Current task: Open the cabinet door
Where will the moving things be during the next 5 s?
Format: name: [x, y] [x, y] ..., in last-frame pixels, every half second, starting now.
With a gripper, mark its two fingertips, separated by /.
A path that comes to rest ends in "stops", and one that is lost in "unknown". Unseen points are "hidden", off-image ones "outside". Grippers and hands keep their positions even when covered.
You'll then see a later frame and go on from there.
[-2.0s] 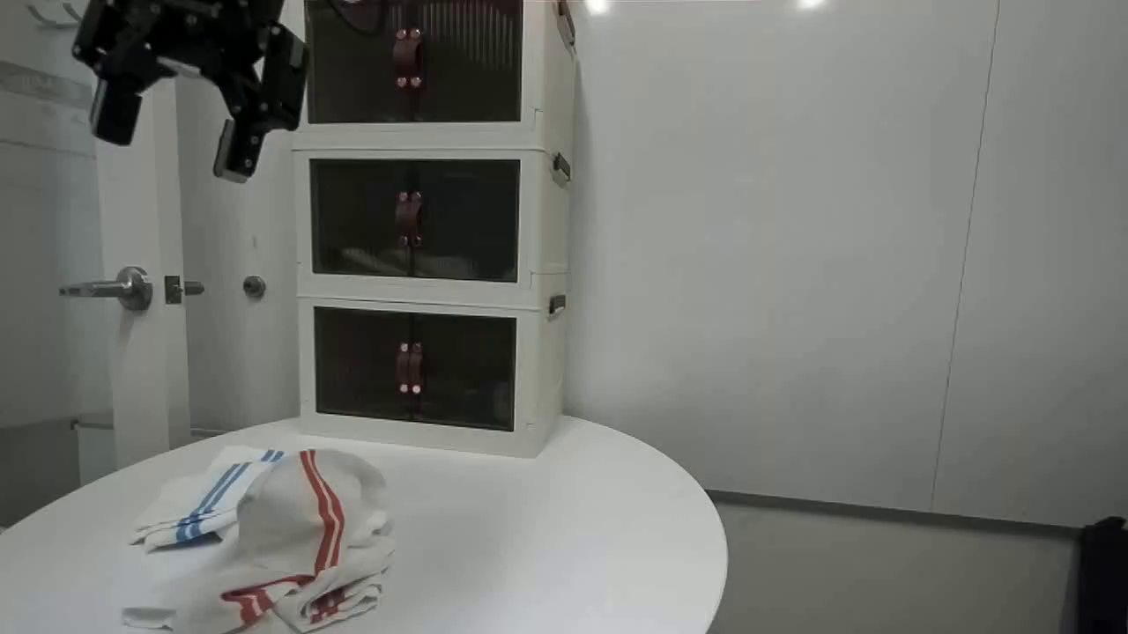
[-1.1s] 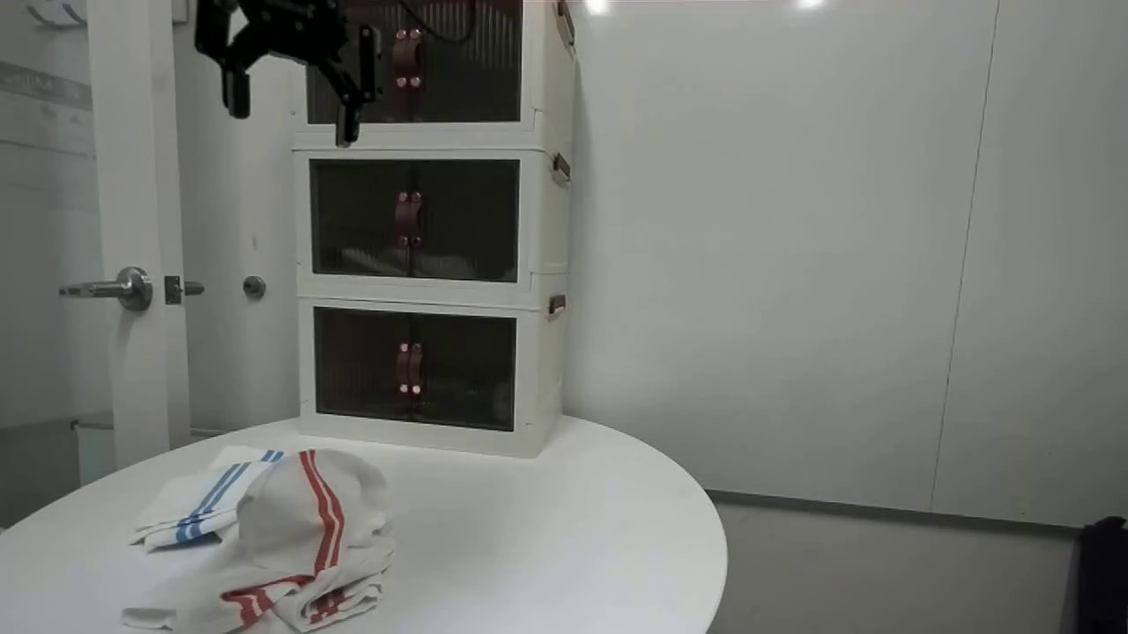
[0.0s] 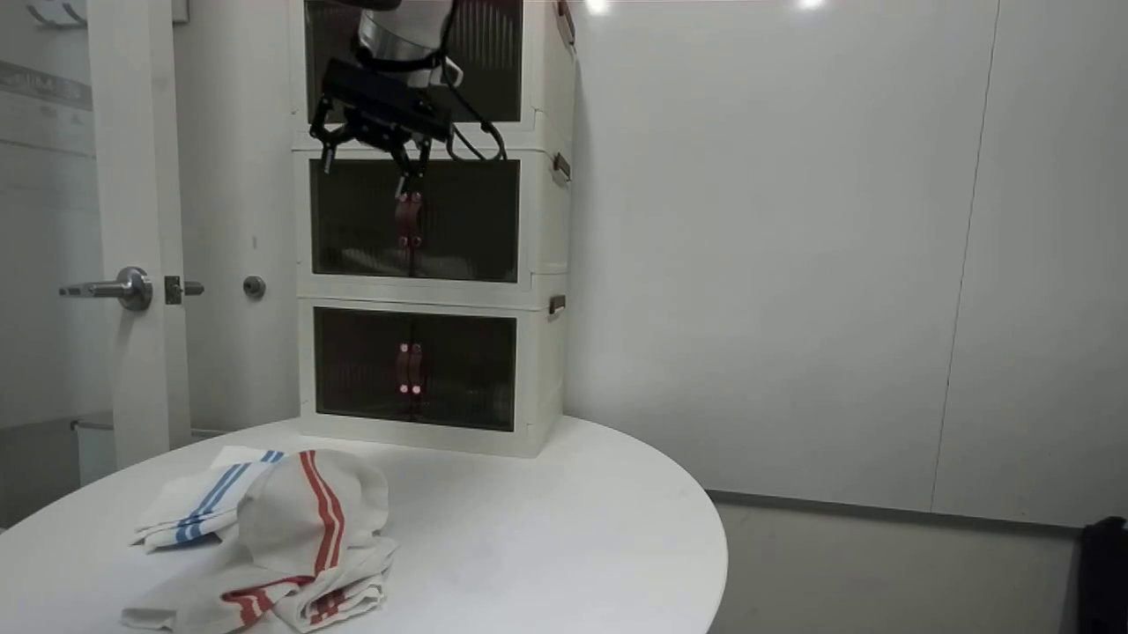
gripper: [395, 197]/[331, 175] [413, 219]/[357, 198] [432, 211]/[379, 191] [416, 222]/[362, 204] [422, 220]/[368, 207] [420, 221]/[372, 212] [411, 222]/[392, 219] [405, 221]/[401, 221] [399, 221]/[395, 221] [405, 219]/[380, 214] [424, 207]/[365, 194]

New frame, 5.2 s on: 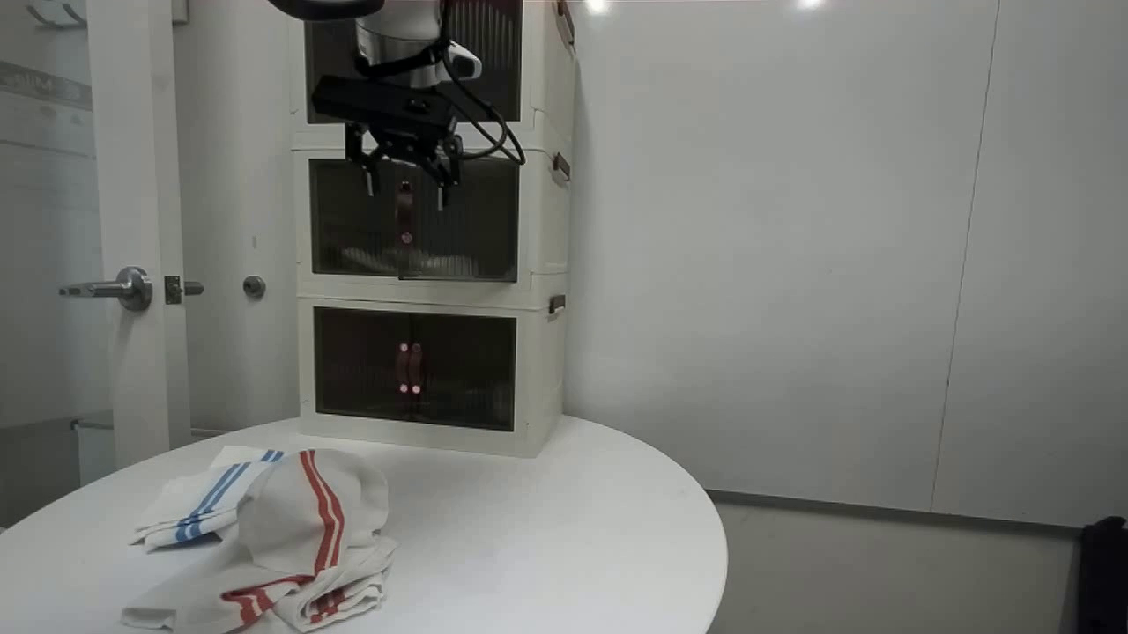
dark translucent cabinet door with brown handle: [458, 215] [458, 215] [458, 215] [458, 215] [458, 215] [459, 215] [460, 215] [472, 213] [495, 211] [503, 211] [508, 210]
gripper: [438, 209]/[377, 196] [449, 202]/[388, 194] [366, 100]/[305, 99] [373, 97]/[331, 101] [406, 129]/[380, 138] [434, 145]/[411, 156] [466, 151]/[444, 164] [502, 151]/[468, 168] [544, 154]/[489, 171] [572, 138]/[508, 151] [555, 110]/[485, 110]

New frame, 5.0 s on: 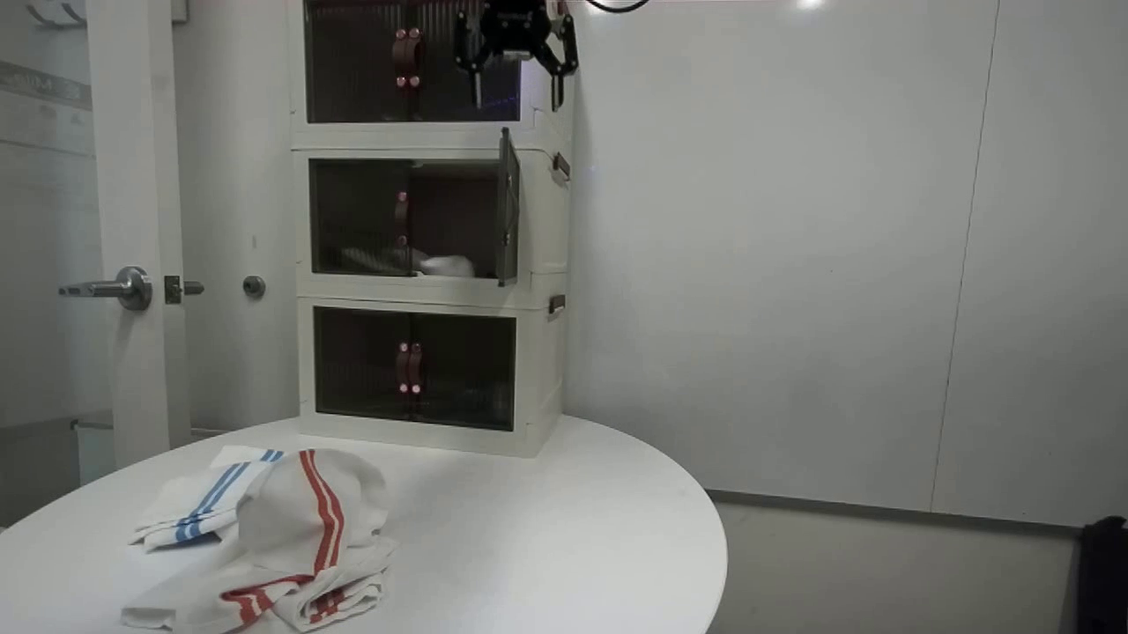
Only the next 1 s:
gripper: [555, 110]/[485, 110] [457, 16]/outside [355, 55]/[267, 32]

